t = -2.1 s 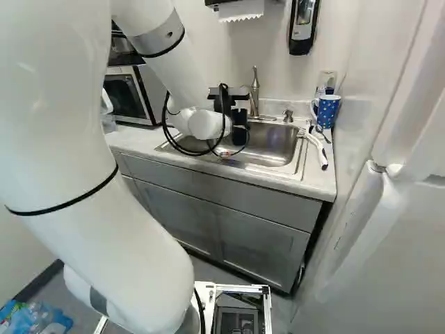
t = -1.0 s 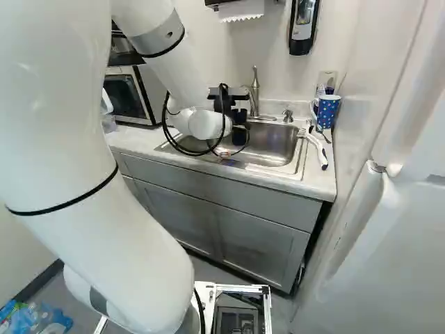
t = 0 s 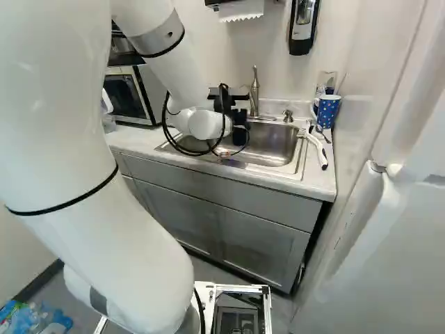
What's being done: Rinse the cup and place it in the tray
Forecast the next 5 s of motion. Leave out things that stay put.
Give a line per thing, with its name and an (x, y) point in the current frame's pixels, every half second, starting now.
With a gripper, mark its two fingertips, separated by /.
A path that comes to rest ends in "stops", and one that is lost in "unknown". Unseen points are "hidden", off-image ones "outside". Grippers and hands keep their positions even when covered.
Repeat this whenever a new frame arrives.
dark plastic cup: (238, 127) (238, 127) (235, 127) (227, 126) (216, 120) (213, 114) (213, 109) (212, 102) (212, 98) stops
black robot gripper: (229, 125)/(248, 125) (228, 125)/(248, 125) (226, 124)/(245, 125) (217, 124)/(236, 124) (207, 118)/(226, 118) (204, 112)/(223, 111) (203, 107)/(222, 107) (202, 100)/(222, 99) (202, 96)/(222, 96) (202, 92)/(222, 95) (203, 90)/(221, 99)

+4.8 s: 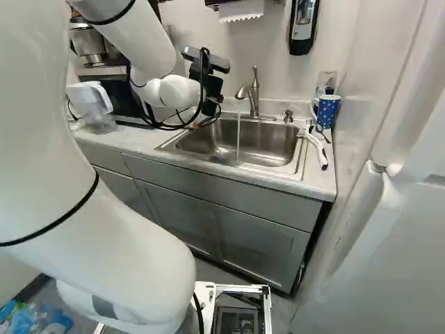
black robot gripper: (202, 91)/(221, 97) (204, 88)/(220, 101) (207, 87)/(218, 103) (210, 86)/(216, 104) (212, 86)/(213, 106) stops

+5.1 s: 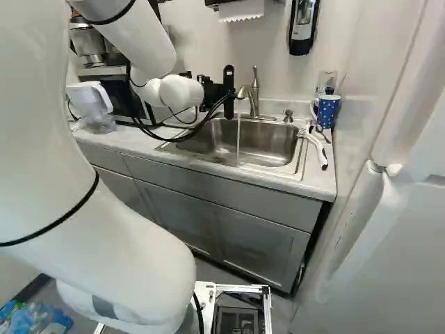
dark plastic cup: (212, 97) (212, 96) (212, 96) (211, 96) (211, 96) (211, 96) (211, 96) (210, 95) (205, 94) (198, 93) (193, 94)
black robot gripper: (214, 86)/(211, 106) (212, 86)/(214, 105) (209, 86)/(217, 104) (206, 87)/(219, 102) (204, 89)/(220, 100) (202, 92)/(222, 97) (201, 94)/(221, 94) (200, 93)/(220, 93) (195, 91)/(215, 91) (188, 91)/(207, 90) (184, 92)/(203, 91)

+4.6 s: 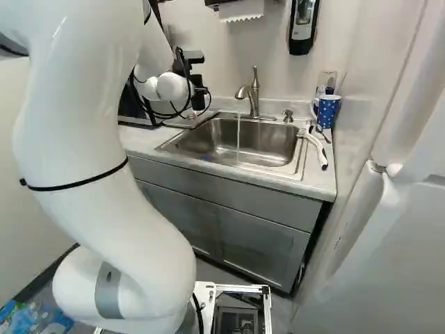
dark plastic cup: (196, 93) (193, 94) (190, 97) (190, 104) stops
black robot gripper: (186, 90)/(206, 90) (183, 92)/(202, 91) (181, 94)/(199, 94) (181, 101)/(200, 100) (177, 103)/(204, 102) (173, 98)/(206, 98) (171, 92)/(205, 92) (171, 85)/(205, 85) (175, 77)/(210, 77) (182, 73)/(218, 74) (191, 73)/(227, 74)

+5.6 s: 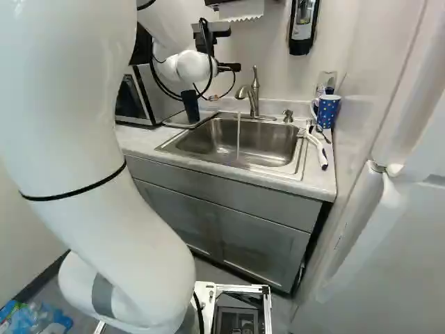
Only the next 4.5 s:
black robot gripper: (202, 66)/(239, 68) (210, 58)/(247, 59) (216, 54)/(253, 55) (221, 51)/(257, 53) (223, 51)/(259, 53) (224, 52)/(259, 54) (225, 54)/(259, 57) (224, 58)/(258, 61) (223, 62)/(257, 65) (220, 64)/(255, 68)

